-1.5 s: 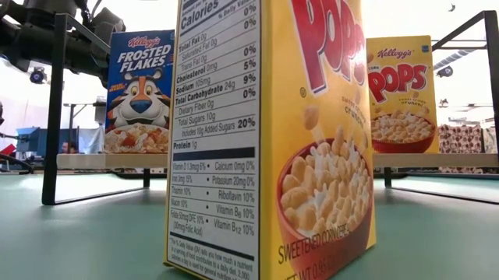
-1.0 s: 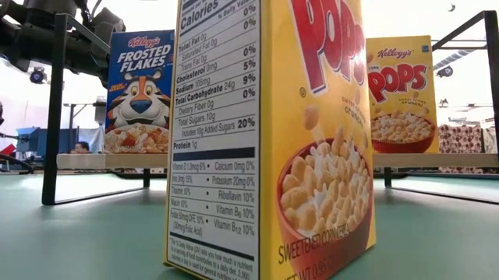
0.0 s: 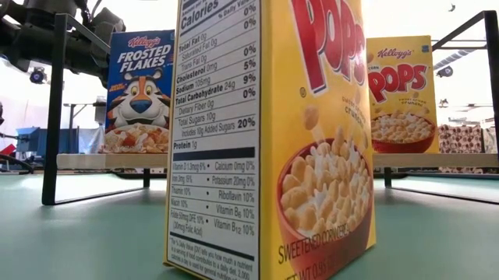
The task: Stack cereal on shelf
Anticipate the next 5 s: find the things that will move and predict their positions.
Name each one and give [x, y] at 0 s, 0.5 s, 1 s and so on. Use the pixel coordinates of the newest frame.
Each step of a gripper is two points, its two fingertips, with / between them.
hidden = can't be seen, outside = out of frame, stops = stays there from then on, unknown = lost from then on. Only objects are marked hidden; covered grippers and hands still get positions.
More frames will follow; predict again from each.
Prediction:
yellow Corn Pops box: [399, 95] [399, 95] [399, 95] [399, 106] [400, 121] [400, 135] stops
purple cereal box: hidden hidden hidden hidden hidden [497, 87] [474, 81] [451, 76] [419, 72] [379, 64] hidden
right gripper: outside outside outside outside outside outside outside [452, 59]/[446, 56] [421, 58]/[415, 56] [378, 53]/[375, 51] [347, 55]/[343, 54]

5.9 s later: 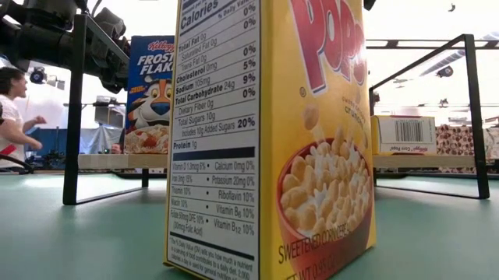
right gripper: [320, 78]/[315, 76] [312, 86]/[307, 84] [309, 98]/[305, 96] [308, 105]/[303, 103] [310, 103]/[304, 102] [319, 103]/[310, 102] [336, 107]/[326, 107] [353, 111]/[341, 113] [360, 115]/[346, 117] [359, 118]/[346, 119] [343, 117]/[331, 119]

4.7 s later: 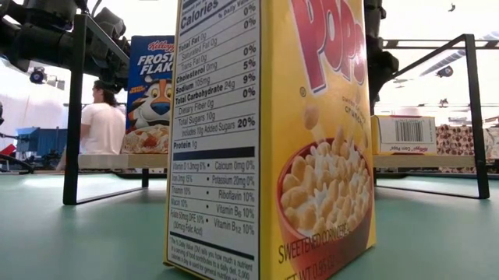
yellow Corn Pops box: [400, 135] [400, 135] [400, 135] [401, 135] [404, 134] [414, 132] [428, 132] [444, 144] [460, 156] stops
right gripper: [359, 119]/[345, 121] [339, 119]/[328, 120] [343, 130]/[331, 131] [345, 136]/[333, 137] [352, 138]/[340, 138] [360, 136]/[348, 136] [369, 132]/[355, 133] [373, 128]/[359, 129] [378, 125]/[362, 125] [370, 104]/[359, 108] [378, 59]/[381, 89]

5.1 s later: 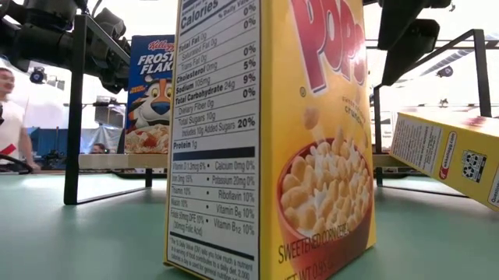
yellow Corn Pops box: [463, 158] [463, 158] [463, 158] [463, 158] [463, 158] [463, 158] [463, 158] [463, 158] [463, 158] [459, 140] [450, 88]
right gripper: [380, 50]/[386, 86] [413, 35]/[425, 36] [459, 23]/[474, 13] [455, 43]/[470, 34] [439, 87]/[466, 70] [429, 116]/[482, 93] [413, 139]/[494, 120] [409, 154]/[494, 137] [415, 156]/[481, 142] [405, 134]/[473, 122] [380, 64]/[448, 61]

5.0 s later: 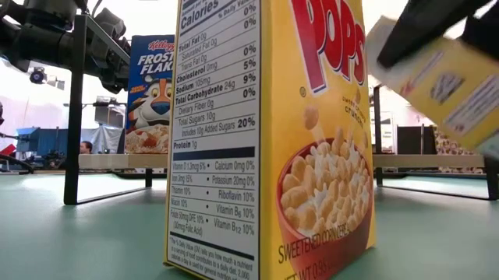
yellow Corn Pops box: [450, 88] [462, 66] [459, 92] [477, 106] [487, 108] [485, 110] [485, 110] [485, 110] [483, 110] [479, 111] [465, 89]
right gripper: [380, 64]/[448, 61] [404, 20]/[448, 36] [409, 45]/[441, 67] [424, 48]/[435, 87] outside outside outside outside [404, 57]/[497, 38] [405, 88]/[497, 67] [408, 76]/[494, 63]

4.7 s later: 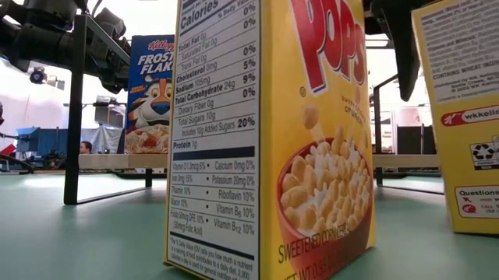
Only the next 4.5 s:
yellow Corn Pops box: [477, 112] [456, 73] [423, 37] [402, 55] [382, 75] [369, 102] [368, 109] stops
right gripper: [405, 101]/[496, 78] [410, 60]/[492, 53] [404, 22]/[462, 28] [392, 45]/[427, 46] [379, 70]/[396, 67] [367, 98]/[380, 96] [366, 104]/[379, 101] [361, 102]/[381, 100] [356, 85]/[380, 80] [349, 62]/[369, 55]

